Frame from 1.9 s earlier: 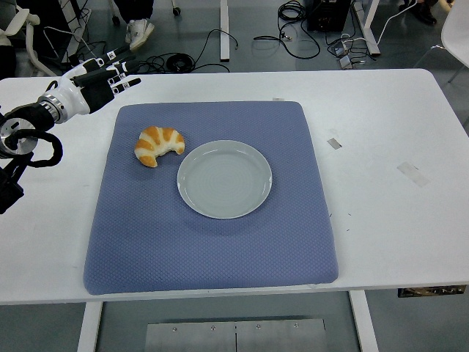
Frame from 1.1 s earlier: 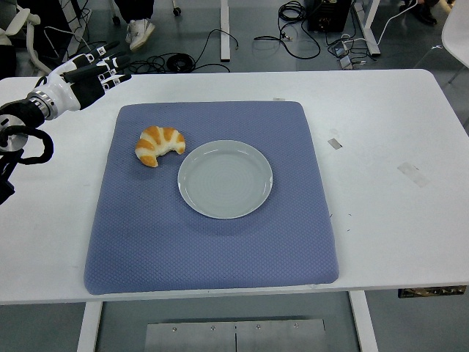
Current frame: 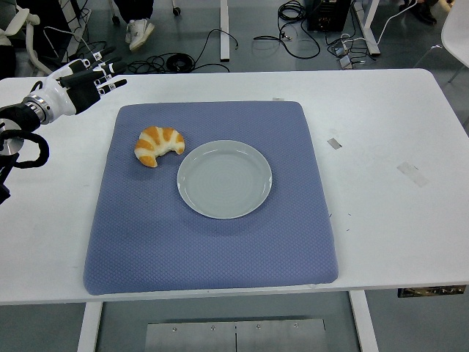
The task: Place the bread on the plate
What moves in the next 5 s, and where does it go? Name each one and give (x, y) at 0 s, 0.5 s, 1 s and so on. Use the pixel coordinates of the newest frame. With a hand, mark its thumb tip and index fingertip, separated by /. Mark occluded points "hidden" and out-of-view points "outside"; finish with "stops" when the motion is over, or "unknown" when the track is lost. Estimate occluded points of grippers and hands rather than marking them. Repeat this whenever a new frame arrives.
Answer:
croissant bread: (159, 144) (159, 144) (159, 144) (159, 144) (159, 144) (159, 144) (159, 144) (159, 144) (159, 147) (158, 139) (195, 140)
black and white robot hand: (126, 65)/(115, 48) (122, 51)/(111, 33) (120, 46)/(109, 24) (131, 71)/(119, 36) (151, 114)/(146, 69) (155, 139)/(157, 90) (153, 154)/(156, 106) (156, 155)/(158, 109) (161, 151)/(166, 125) (161, 140)/(166, 123) (197, 141)/(207, 125)

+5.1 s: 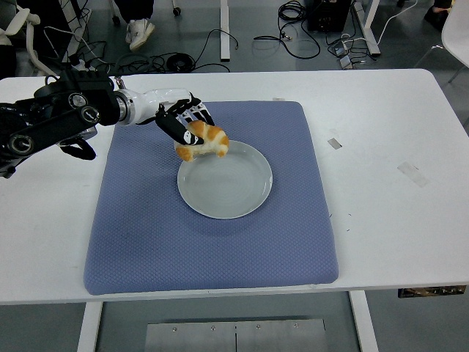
croissant bread: (202, 140) (222, 159) (231, 171) (226, 171) (224, 172) stops
black and white robot hand: (204, 142)/(214, 125) (224, 161)/(238, 146) (234, 172)/(248, 158) (228, 172)/(242, 158) (226, 174)/(240, 160) (229, 175)/(241, 161) (228, 176)/(245, 151) (224, 162)/(240, 128) (215, 127)/(222, 81) (201, 96)/(198, 49) (166, 60)/(151, 23)

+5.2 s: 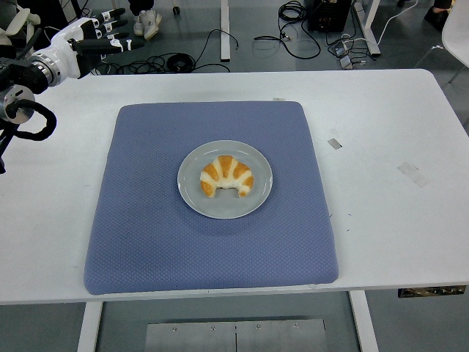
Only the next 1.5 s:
black and white robot hand: (144, 43)/(125, 10) (145, 36)/(124, 16) (142, 45)/(122, 31) (142, 46)/(122, 32)

